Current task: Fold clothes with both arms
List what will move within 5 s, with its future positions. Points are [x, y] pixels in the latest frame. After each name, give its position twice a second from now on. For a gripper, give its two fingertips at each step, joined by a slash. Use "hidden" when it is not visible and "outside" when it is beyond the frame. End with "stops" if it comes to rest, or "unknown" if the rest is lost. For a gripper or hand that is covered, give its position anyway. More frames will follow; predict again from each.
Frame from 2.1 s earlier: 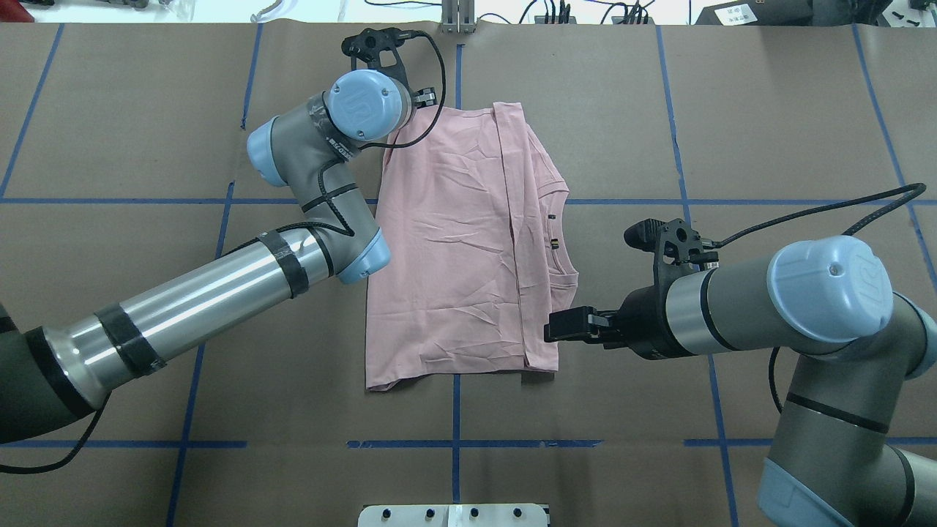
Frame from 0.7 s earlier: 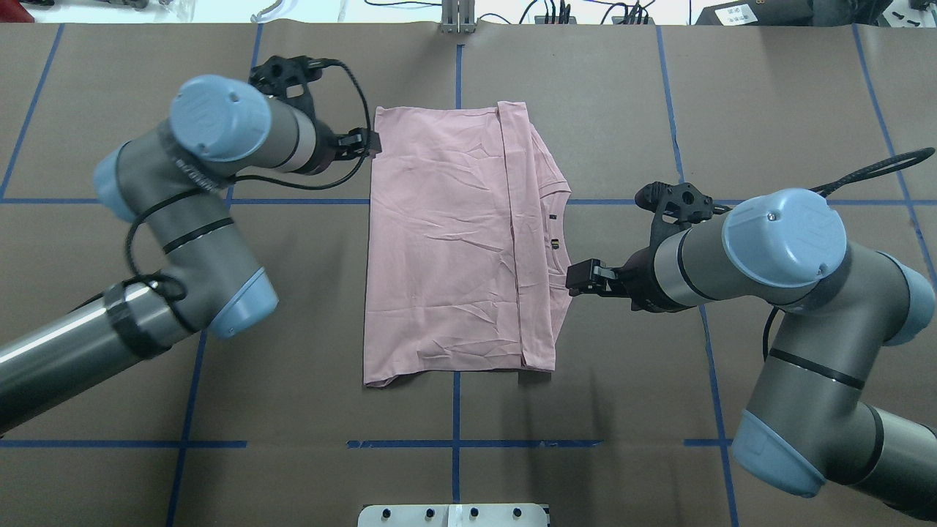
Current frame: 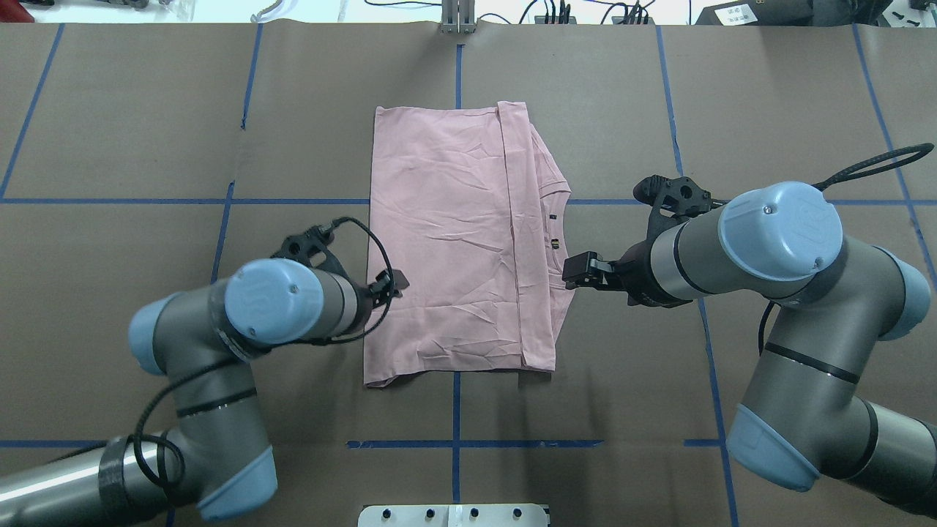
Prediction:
robot's left gripper: [352, 322]/[397, 291] [350, 360]/[396, 327] [354, 384]/[399, 351] [362, 388]/[395, 364] [373, 382]/[388, 371] [383, 378]/[385, 376] stops
robot's right gripper: [570, 284]/[626, 298] [568, 282]/[624, 297] [568, 279]/[624, 294] [568, 277]/[624, 292] [567, 275]/[624, 291] [568, 276]/[625, 291] [555, 271]/[608, 294] [538, 291]/[590, 317] [525, 320]/[574, 349] [522, 327]/[570, 355] [519, 327]/[566, 355]

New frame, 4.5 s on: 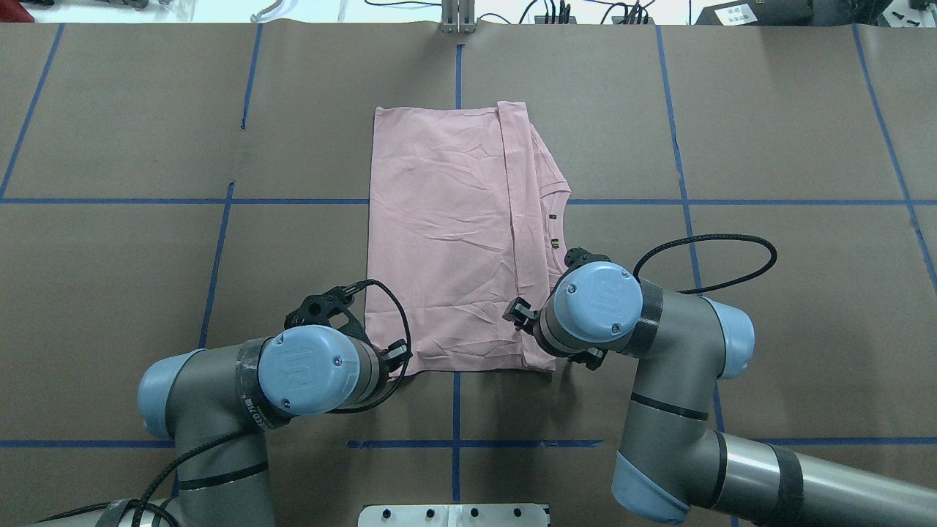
pink shirt: [463, 240] [463, 240] [463, 240] [463, 240] [463, 240] [463, 240] [463, 240] [463, 240] [463, 240] [465, 259] [469, 287]
robot's left gripper: [381, 372]/[383, 371] [381, 372]/[383, 371] [381, 372]/[383, 371] [381, 372]/[383, 371] [381, 372]/[383, 371] [381, 372]/[383, 371] [381, 372]/[383, 370] [380, 372]/[382, 371] [383, 373]/[385, 372] [388, 386]/[390, 384] [387, 423]/[390, 422]
robot's right gripper: [522, 327]/[570, 355] [518, 327]/[566, 355] [513, 326]/[561, 353] [515, 326]/[562, 354] [517, 327]/[564, 355] [525, 334]/[555, 351] [524, 334]/[550, 348] [529, 339]/[532, 341] [521, 332]/[524, 334] [531, 346]/[534, 347] [527, 386]/[530, 388]

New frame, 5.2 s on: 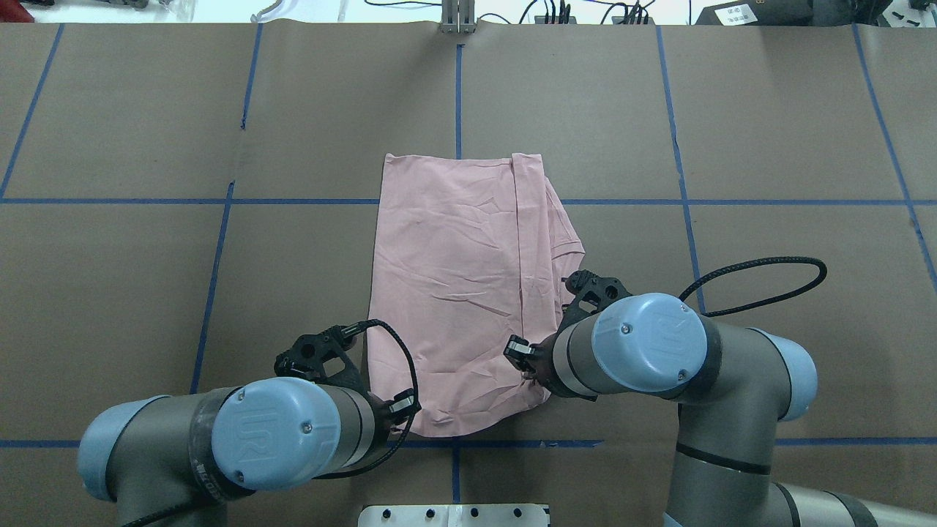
pink shirt: [470, 291] [475, 257] [478, 240] [481, 222] [483, 207] stops
robot's left gripper: [389, 418]/[391, 416] [386, 295]/[387, 294] [390, 236]/[392, 235] [401, 202]/[402, 201] [392, 153]/[394, 150] [372, 124]/[393, 106] [327, 107]/[370, 77] [185, 66]/[242, 47] outside/[37, 55] outside outside
robot's right gripper: [530, 372]/[533, 373] [530, 292]/[533, 294] [524, 234]/[527, 236] [523, 186]/[525, 188] [533, 154]/[536, 158] [525, 102]/[558, 132] [582, 41]/[625, 72] [746, 3]/[804, 16] outside outside outside

